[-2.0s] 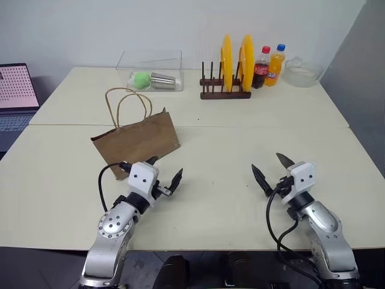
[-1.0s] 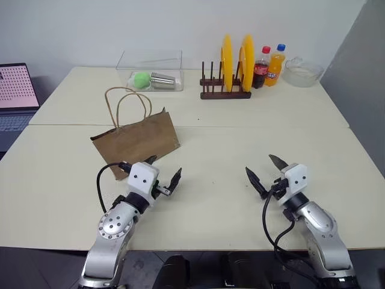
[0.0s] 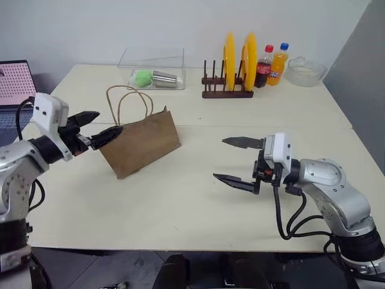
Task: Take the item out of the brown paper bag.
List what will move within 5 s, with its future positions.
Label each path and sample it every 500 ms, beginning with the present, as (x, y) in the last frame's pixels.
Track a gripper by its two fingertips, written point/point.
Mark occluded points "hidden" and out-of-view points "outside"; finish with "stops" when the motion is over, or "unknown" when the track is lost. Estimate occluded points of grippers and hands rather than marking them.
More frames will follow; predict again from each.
brown paper bag: (137, 140) (136, 140) (135, 139) (152, 135) (174, 130) (196, 125) (211, 122) (205, 124) (205, 121) (202, 126) (201, 127)
left gripper: (100, 113)/(124, 127) (111, 102)/(129, 114) (122, 92)/(135, 101) (149, 87)/(156, 92) (180, 82)/(184, 86) (211, 78)/(212, 79) (222, 78)/(223, 80) (221, 78)/(222, 81) (218, 76)/(219, 79) (206, 74)/(212, 91) (192, 80)/(206, 105)
right gripper: (222, 140)/(213, 174) (222, 138)/(213, 172) (221, 135)/(212, 170) (232, 139)/(219, 171) (244, 145)/(227, 173) (256, 150)/(235, 174) (260, 153)/(238, 176) (260, 152)/(237, 173) (259, 149)/(235, 170) (255, 150)/(232, 172) (248, 140)/(229, 162)

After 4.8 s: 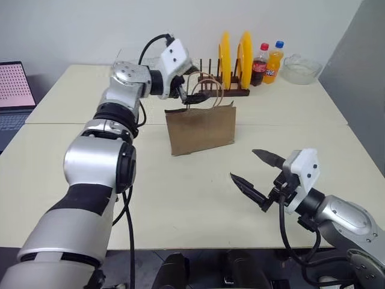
brown paper bag: (201, 126) (200, 127) (200, 127) (199, 128) (202, 138) (208, 162) (212, 164) (214, 165) (214, 165) (214, 164) (214, 161)
left gripper: (199, 69)/(211, 96) (180, 97)/(198, 119) (161, 125)/(186, 142) (155, 147)/(182, 163) (168, 164)/(190, 186) (178, 178)/(192, 207) (193, 182)/(193, 215) (215, 184)/(208, 217) (230, 188)/(222, 214) (233, 184)/(230, 194) (234, 172)/(234, 175)
right gripper: (252, 150)/(230, 173) (243, 126)/(227, 145) (233, 102)/(223, 118) (224, 97)/(219, 107) (222, 123)/(220, 127) (229, 151)/(227, 155) (241, 172)/(238, 186) (251, 197)/(246, 213) (258, 210)/(251, 225) (249, 207)/(243, 223) (235, 199)/(231, 216)

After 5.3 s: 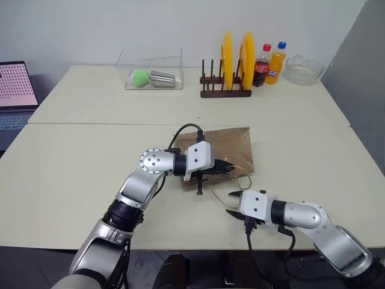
brown paper bag: (215, 160) (216, 157) (217, 152) (217, 148) (218, 149) (217, 150) (218, 150) (217, 152) (215, 144) (212, 138) (209, 137)
white labeled bottle: hidden hidden hidden (211, 151) (210, 152) (210, 153) (211, 153) (212, 155) (205, 149) (227, 141) (272, 134)
left gripper: (234, 165)/(235, 169) (231, 148)/(233, 151) (226, 114)/(228, 116) (223, 94)/(224, 96) (228, 100)/(228, 102) (227, 101)/(228, 103) (225, 96)/(226, 98) (224, 95)/(225, 97) (217, 92)/(217, 94) (212, 90)/(212, 93) (211, 92)/(212, 94)
right gripper: (228, 194)/(225, 210) (225, 201)/(224, 204) (223, 203)/(223, 205) (222, 201)/(222, 209) (226, 183)/(220, 201) (223, 154)/(214, 175) (207, 145)/(204, 168) (201, 146)/(201, 167) (196, 141)/(196, 161) (220, 133)/(218, 153) (266, 127)/(262, 146)

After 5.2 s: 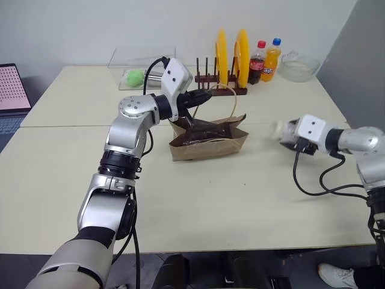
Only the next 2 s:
brown paper bag: (208, 137) (208, 137) (207, 135) (206, 131) (204, 128)
white labeled bottle: (291, 132) (279, 148) (276, 151) stops
left gripper: (211, 92)/(212, 95) (211, 93)/(213, 95) (204, 86)/(208, 92) (189, 75)/(199, 90) (165, 60)/(183, 87)
right gripper: (284, 125)/(279, 143) (278, 138)/(272, 159) (279, 131)/(272, 156) (271, 119)/(258, 146) (256, 113)/(237, 140)

